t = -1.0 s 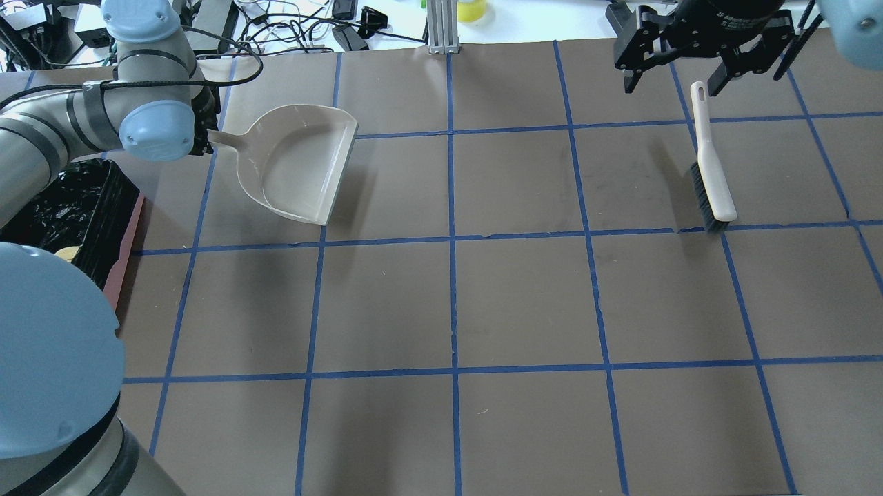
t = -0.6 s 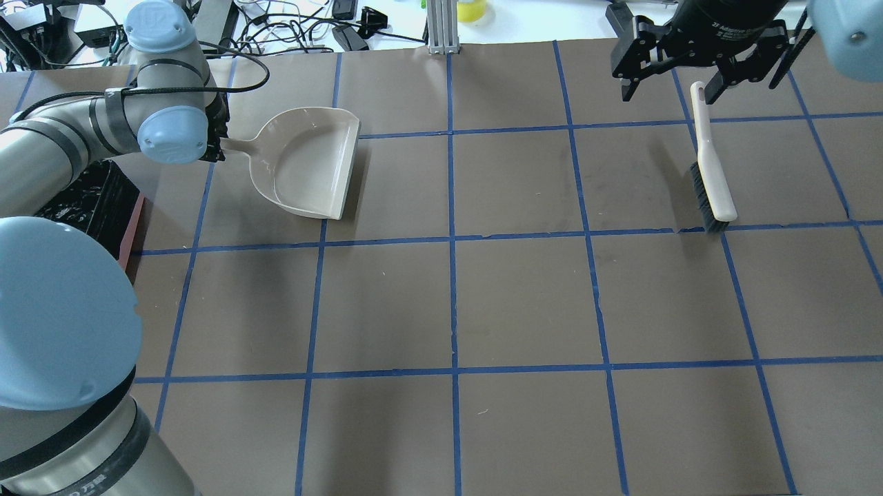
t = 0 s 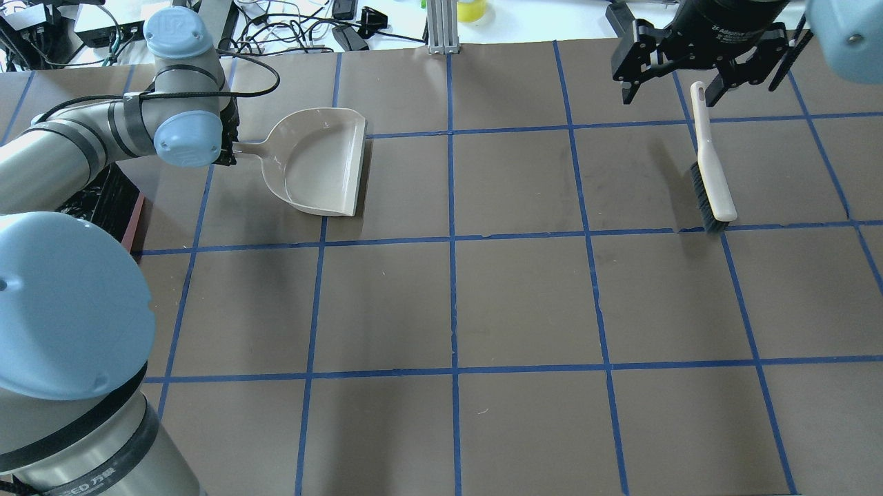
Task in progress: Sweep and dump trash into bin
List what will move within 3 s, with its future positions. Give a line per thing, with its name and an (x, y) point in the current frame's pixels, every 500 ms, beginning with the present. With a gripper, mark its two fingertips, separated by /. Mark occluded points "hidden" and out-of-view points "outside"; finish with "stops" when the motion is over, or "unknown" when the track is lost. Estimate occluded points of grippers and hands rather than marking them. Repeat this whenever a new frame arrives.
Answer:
robot's left gripper: (231, 164)/(234, 150) (234, 166)/(237, 153) (235, 169)/(238, 154) (231, 174)/(237, 141) (200, 147)/(229, 107) (187, 126)/(235, 94) (186, 141)/(247, 122)

